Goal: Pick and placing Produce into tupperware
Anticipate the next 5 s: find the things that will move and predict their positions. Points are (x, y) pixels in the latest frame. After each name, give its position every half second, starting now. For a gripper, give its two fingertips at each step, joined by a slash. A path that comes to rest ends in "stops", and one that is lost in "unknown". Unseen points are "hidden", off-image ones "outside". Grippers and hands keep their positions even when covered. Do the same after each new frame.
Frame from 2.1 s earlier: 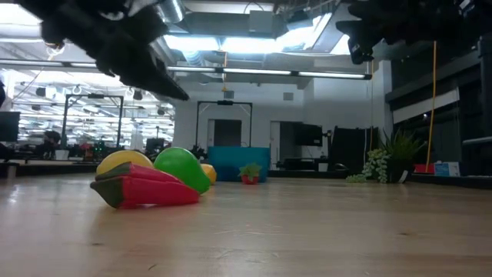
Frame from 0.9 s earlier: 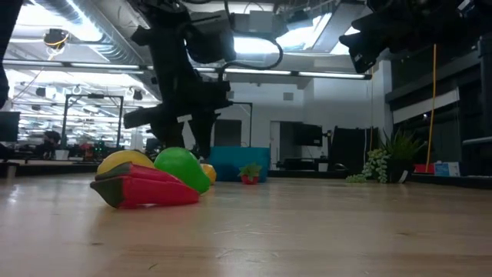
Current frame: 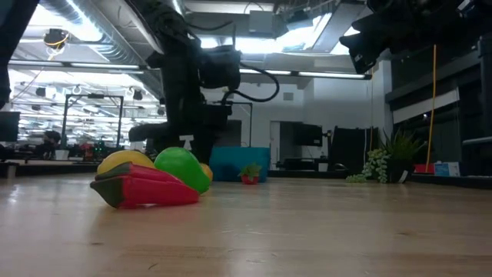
orange oblong toy food: (191, 174) (190, 174) (190, 174) (188, 142) (177, 96) (165, 66) (167, 58) (160, 53) (163, 58) (172, 79) (192, 87)
robot's left gripper: (202, 181)/(182, 187) (205, 181)/(184, 188) (195, 183)/(185, 187) (192, 160)/(184, 162) (184, 95)/(181, 93) (173, 76)/(171, 72) (182, 72)/(178, 66) (172, 66)/(163, 58) (177, 72)/(171, 64) (181, 90)/(181, 84) (194, 96)/(195, 92)
robot's right gripper: (354, 33)/(342, 46) (354, 33)/(342, 46) (354, 32)/(342, 46) (351, 45)/(339, 58) (357, 46)/(345, 58) (367, 44)/(352, 57) (365, 40)/(350, 52) (368, 31)/(352, 44) stops

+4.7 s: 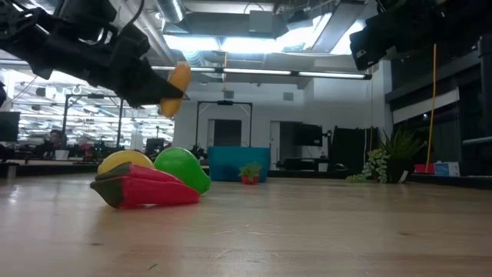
orange oblong toy food: (175, 89) (204, 85) (219, 100) (234, 115) (245, 129) (239, 137) (240, 138) (241, 142) (241, 145) hidden hidden
robot's left gripper: (182, 101)/(183, 96) (208, 95)/(210, 91) (240, 119)/(244, 118) (241, 122)/(245, 122) (244, 138)/(248, 136) (240, 143)/(241, 142) (240, 146)/(240, 145) (239, 154)/(239, 154) (239, 159)/(239, 159) (242, 161)/(242, 161) (234, 157)/(234, 159)
robot's right gripper: (368, 31)/(352, 43) (366, 36)/(350, 48) (364, 47)/(348, 58) (364, 48)/(348, 59) (367, 53)/(350, 63) (368, 54)/(351, 64) (368, 54)/(351, 64) (368, 56)/(351, 66) (367, 59)/(350, 68) stops

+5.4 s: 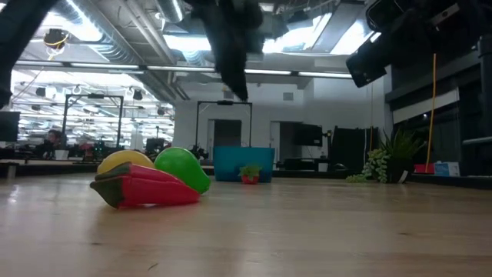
robot's left gripper: (245, 102)/(245, 98) (210, 65)/(207, 57) (167, 56)/(157, 42) (148, 87)/(134, 75) (146, 92)/(132, 80) (144, 94)/(129, 80) (126, 81)/(110, 61) (130, 61)/(110, 43) (147, 68)/(126, 55) (151, 70)/(131, 53) (171, 79)/(149, 63)
robot's right gripper: (367, 59)/(351, 70) (366, 56)/(351, 69) (363, 33)/(348, 50) (351, 54)/(339, 70) (316, 90)/(308, 104) (312, 86)/(304, 100) (312, 87)/(304, 100) (312, 87)/(304, 101) (312, 87)/(304, 101) (321, 85)/(310, 100) (322, 83)/(311, 100)

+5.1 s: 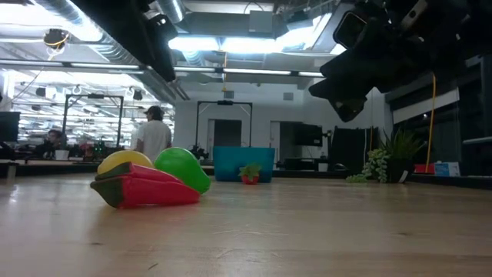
yellow toy lemon: (126, 171) (126, 171) (126, 171) (126, 171) (126, 171) (126, 171) (126, 171) (128, 171) (123, 171) (124, 149) (125, 122)
green toy pear: (181, 171) (181, 171) (181, 171) (181, 171) (181, 171) (181, 171) (185, 171) (192, 172) stops
robot's left gripper: (173, 80)/(152, 64) (171, 78)/(146, 48) (177, 78)/(160, 50) (171, 93)/(154, 69) (146, 147)/(109, 141) (154, 145)/(122, 142) (145, 181)/(110, 189) (154, 181)/(120, 187) (143, 188)/(108, 195) (137, 196)/(111, 201) (129, 169)/(103, 171)
robot's right gripper: (322, 83)/(311, 100) (325, 90)/(314, 106) (325, 91)/(314, 107) (325, 91)/(315, 107) (326, 93)/(315, 109) (326, 93)/(315, 109) (327, 95)/(316, 111) stops

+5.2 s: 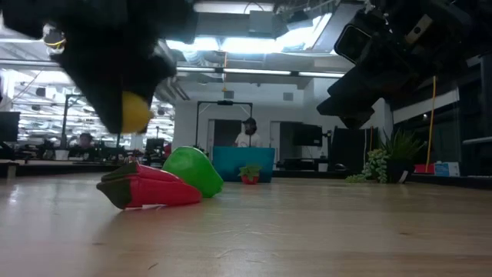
yellow toy lemon: (126, 112) (140, 59) (135, 48) (143, 53) (150, 57) (171, 71) (201, 92) (218, 109) (235, 127) (243, 137) (244, 142)
robot's left gripper: (141, 135)/(119, 135) (159, 69)/(147, 66) (151, 63)/(146, 58) (173, 72)/(171, 64) (171, 62)/(161, 49) (185, 67)/(183, 56) (211, 97)/(218, 94) (236, 124)/(242, 125) (241, 140)/(243, 140) (251, 145)/(253, 144) (248, 153)/(250, 151)
robot's right gripper: (330, 104)/(320, 119) (331, 104)/(320, 119) (331, 106)/(321, 121) (331, 106)/(320, 121) (331, 106)/(320, 120) (324, 110)/(315, 122) (310, 114)/(305, 121) (299, 116)/(297, 120) (300, 117)/(297, 121) (302, 120)/(299, 124) (303, 122)/(300, 126)

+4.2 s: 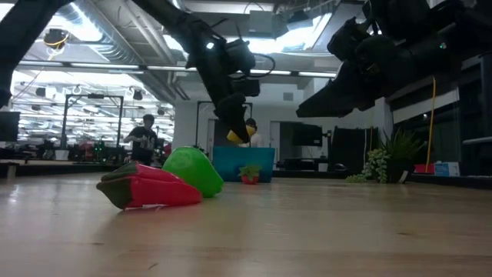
robot's left gripper: (245, 142)/(247, 142) (249, 147)/(250, 145) (249, 158)/(250, 156) (252, 161)/(254, 159) (251, 159)/(254, 156) (246, 140)/(249, 134) (263, 98)/(262, 84) (216, 46)/(209, 26) (168, 60)/(153, 40) (141, 76)/(116, 54) (134, 86)/(108, 63)
robot's right gripper: (300, 117)/(297, 121) (303, 122)/(300, 126) (303, 123)/(300, 127) (305, 126)/(301, 129) (305, 126)/(301, 129) (304, 126)/(301, 129) (305, 127)/(302, 131) (305, 124)/(302, 129) (306, 111)/(301, 120) (310, 99)/(305, 109) (307, 103)/(301, 114)

